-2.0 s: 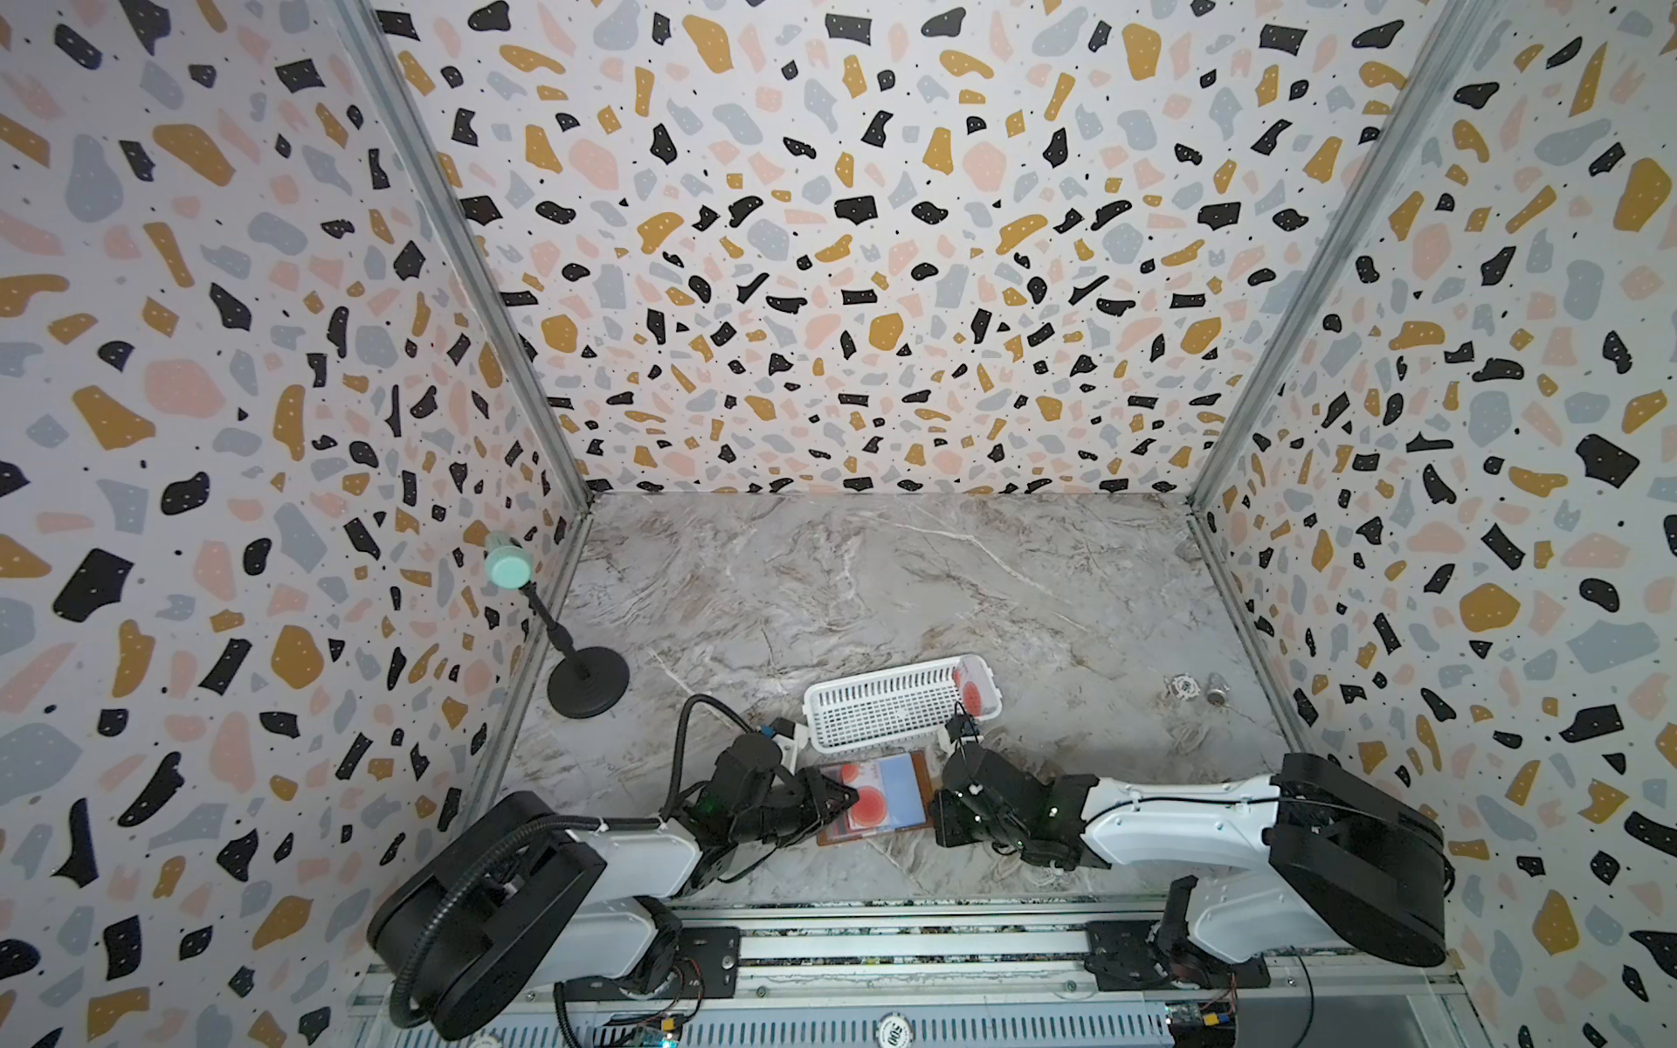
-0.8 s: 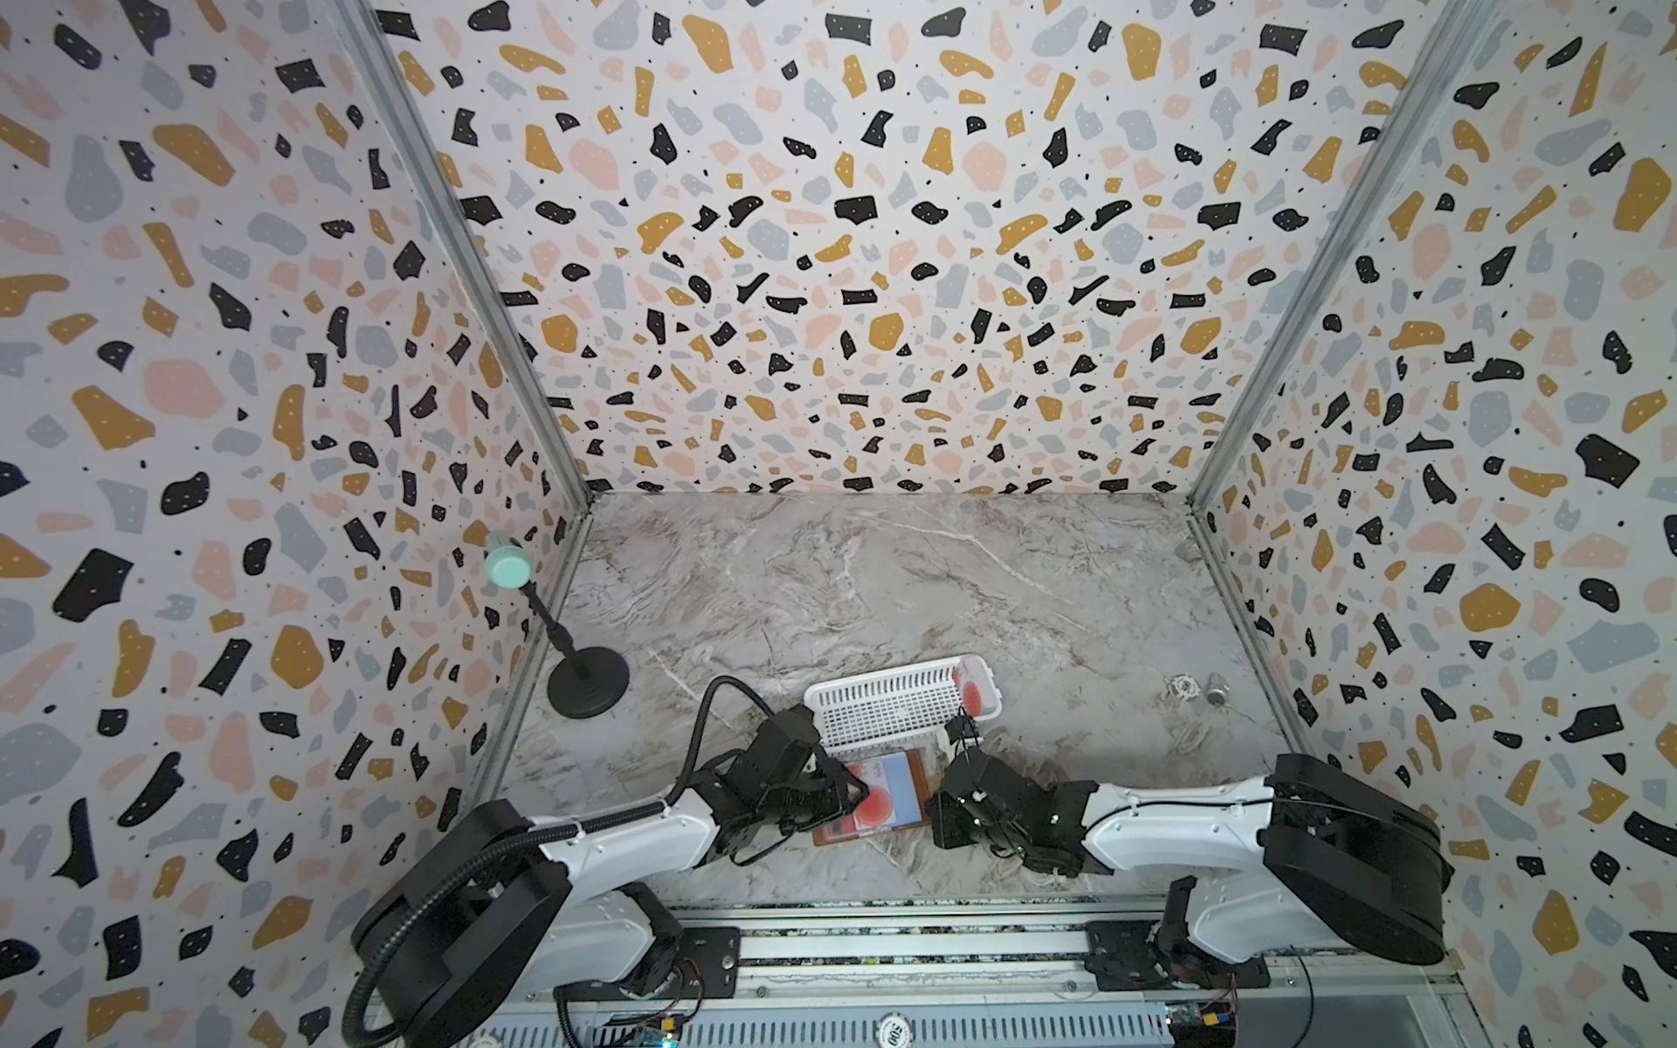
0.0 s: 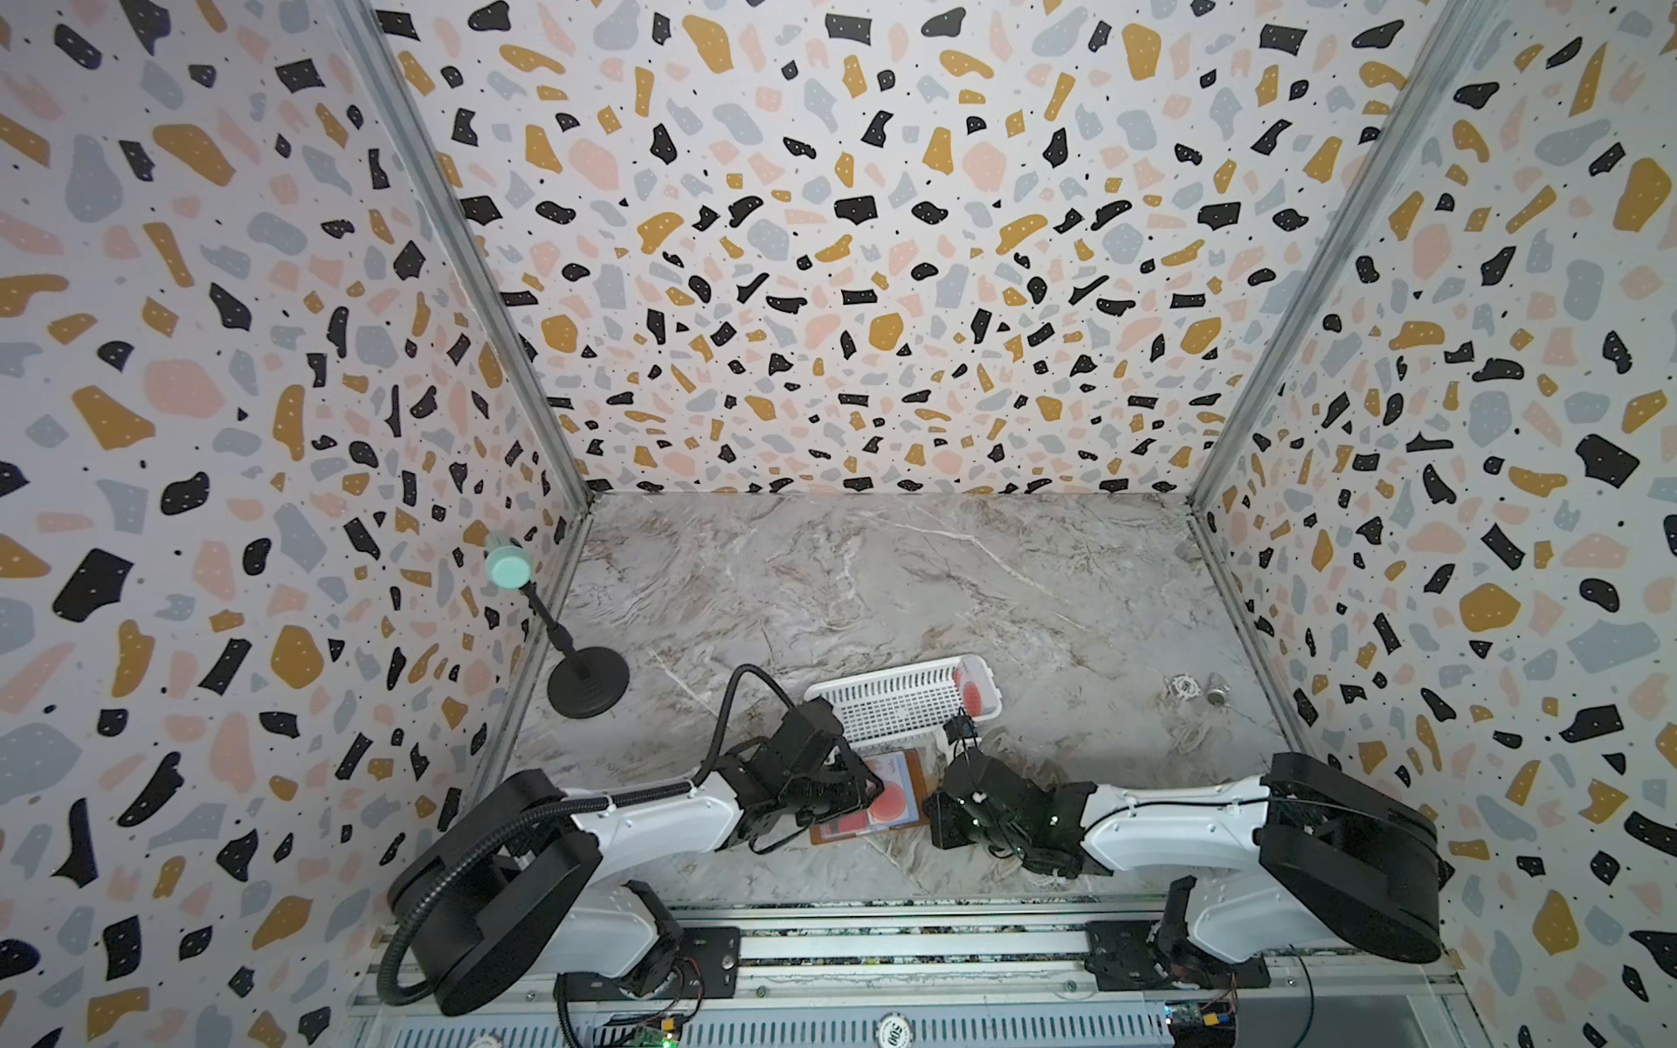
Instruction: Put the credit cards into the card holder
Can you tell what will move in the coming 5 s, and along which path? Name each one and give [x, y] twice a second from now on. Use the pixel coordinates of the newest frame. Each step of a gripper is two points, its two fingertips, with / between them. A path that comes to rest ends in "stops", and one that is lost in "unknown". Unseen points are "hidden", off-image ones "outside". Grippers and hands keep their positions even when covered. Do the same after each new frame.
robot's left gripper: [864, 796]/[882, 789] [867, 795]/[885, 789] [860, 796]/[872, 792] [867, 797]/[869, 797] [871, 796]/[871, 795] [872, 796]/[873, 796] [875, 797]/[875, 797] [903, 805]/[903, 805] [908, 789]/[917, 787] [869, 770]/[879, 766] [856, 767]/[868, 762]
robot's right gripper: [920, 803]/[923, 803] [919, 803]/[922, 803] [919, 803]/[922, 803] [929, 806]/[933, 806] [914, 794]/[925, 793] [908, 798]/[919, 798] [903, 795]/[911, 795] [912, 787]/[916, 787] [923, 795]/[930, 795] [911, 787]/[924, 785] [881, 786]/[900, 782]

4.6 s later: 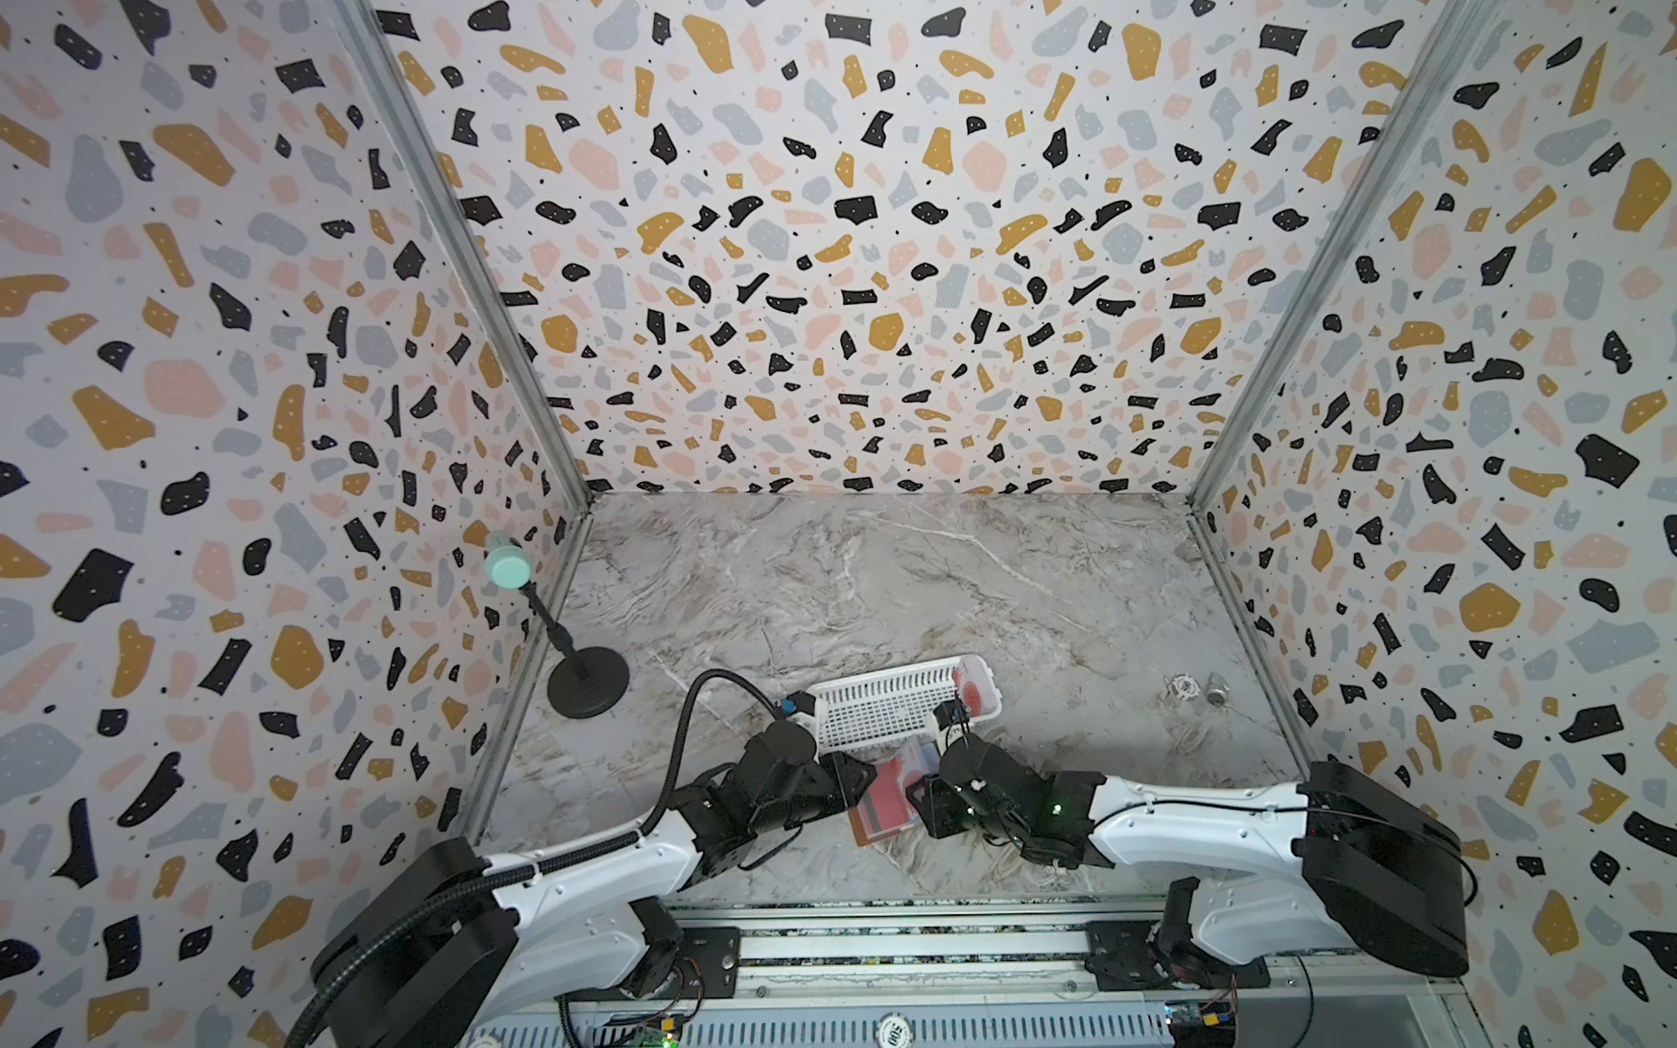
robot's left gripper: [862, 775]/[874, 771] [855, 766]/[867, 762] [840, 759]/[853, 754] [891, 711]/[906, 709] [943, 690]/[951, 689] [956, 696]/[963, 695] stops
robot's right gripper: [905, 787]/[921, 785] [872, 789]/[892, 784] [859, 795]/[880, 788] [950, 691]/[976, 688] [993, 669]/[1024, 669] [974, 673]/[1008, 671] [968, 677]/[1003, 674] [969, 678]/[1003, 675] [973, 677]/[1006, 674] [980, 672]/[1010, 668] [985, 668]/[1011, 664]

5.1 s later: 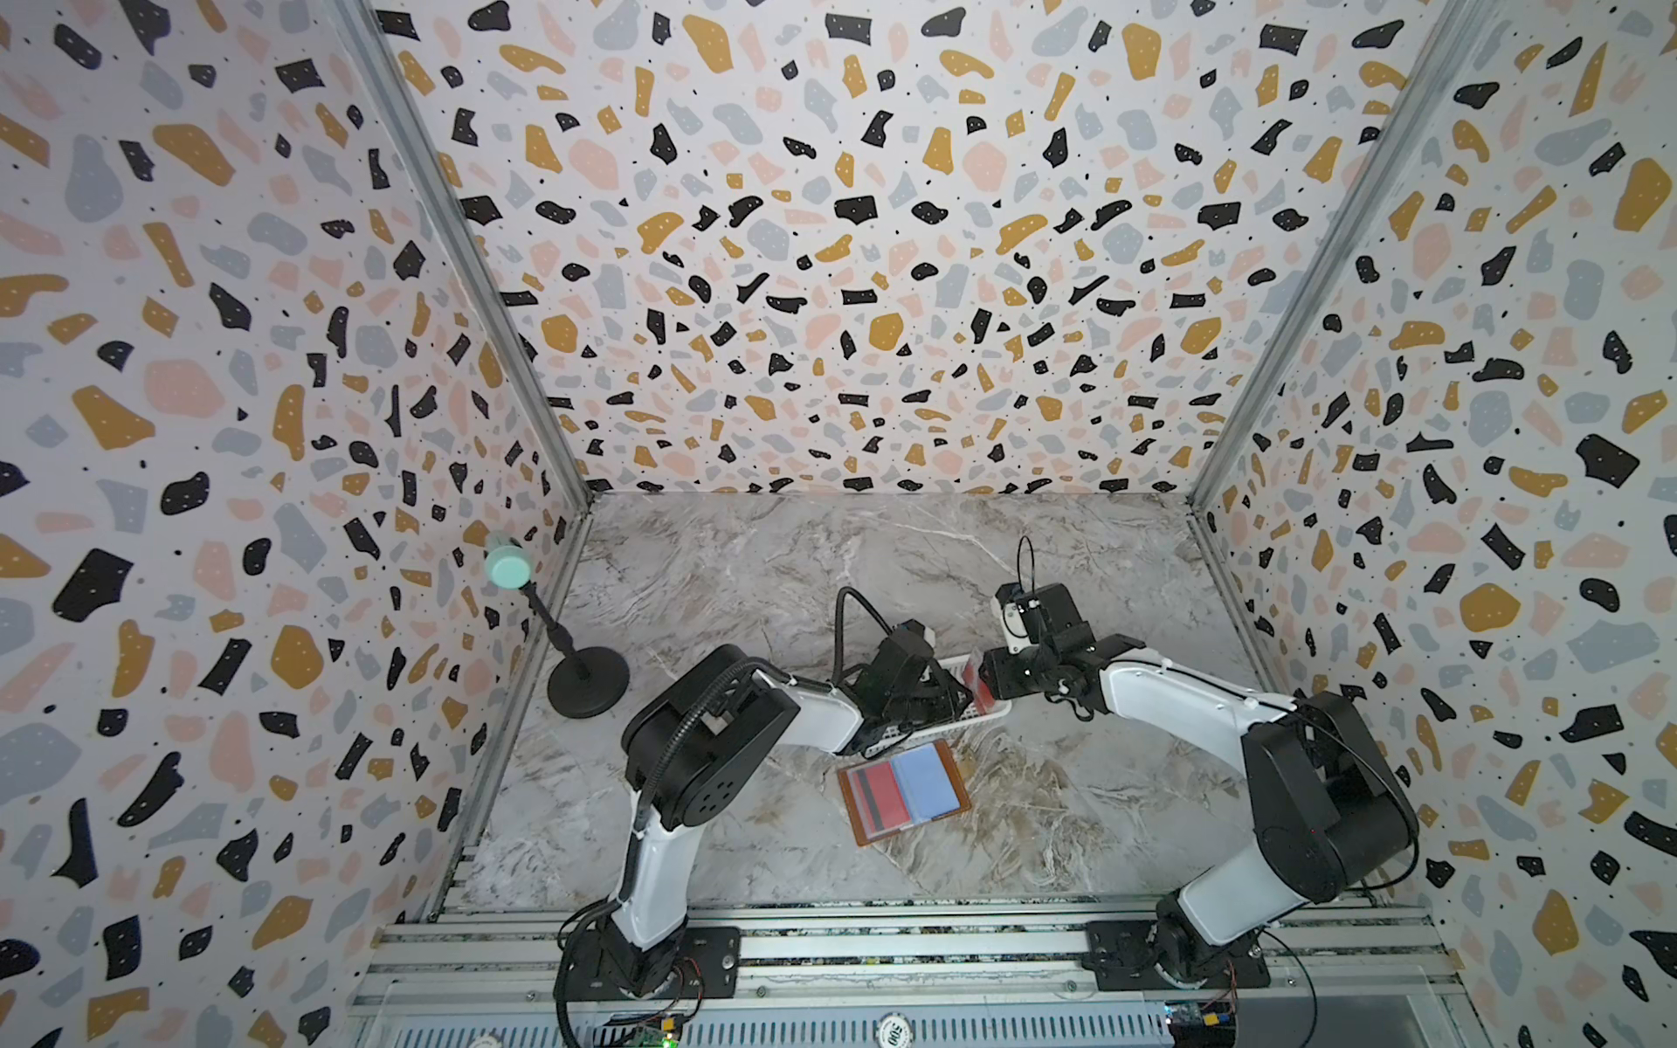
white plastic basket: [914, 702] [912, 705] [912, 705] [886, 715] stops
red and white credit card: [977, 686] [975, 689] [975, 689] [951, 700] stops
robot's left gripper: [961, 703]/[973, 699] [961, 705]/[970, 702] [960, 705]/[969, 703] [928, 706]/[938, 704] [921, 712]/[929, 710] [931, 708]/[938, 706] stops
robot's right gripper: [985, 666]/[1012, 662] [978, 671]/[1008, 666] [970, 678]/[1000, 674] [949, 690]/[976, 687] [938, 696]/[970, 695] [942, 697]/[976, 693] [942, 699]/[976, 695] [949, 691]/[982, 687] [955, 686]/[988, 682] [955, 683]/[976, 680] [954, 687]/[961, 685]

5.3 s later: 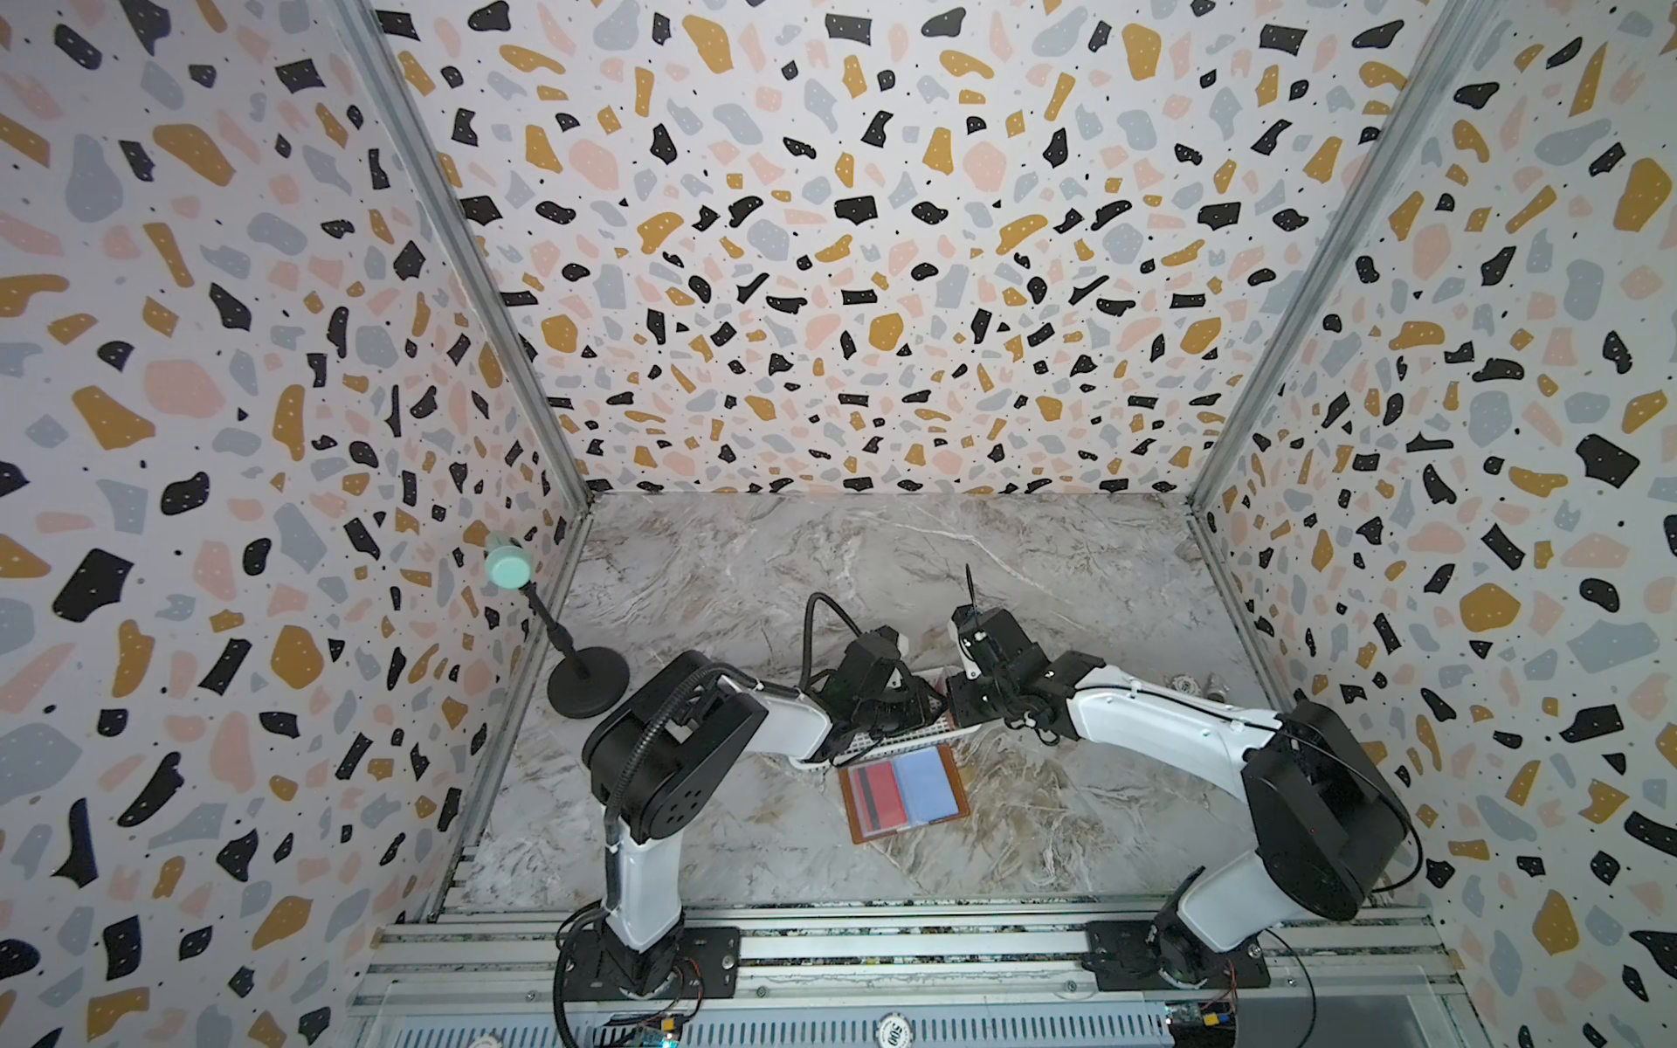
red and white credit card: [949, 700] [946, 700] [959, 663] [962, 665] [954, 673] [935, 697] [905, 757] [888, 791] stops
robot's left gripper: [932, 712]/[949, 707] [926, 714]/[943, 709] [914, 698]/[929, 695] [930, 694]/[935, 691] [944, 691]/[945, 689] [924, 707]/[924, 707] [887, 779]/[887, 779] [881, 801]/[881, 800] stops
robot's right gripper: [954, 690]/[957, 689] [955, 688]/[955, 688] [974, 656]/[974, 656] [986, 666]/[986, 666] [981, 677]/[981, 677] [974, 701]/[978, 700] [966, 782]/[975, 781] [964, 794]/[970, 794] stops

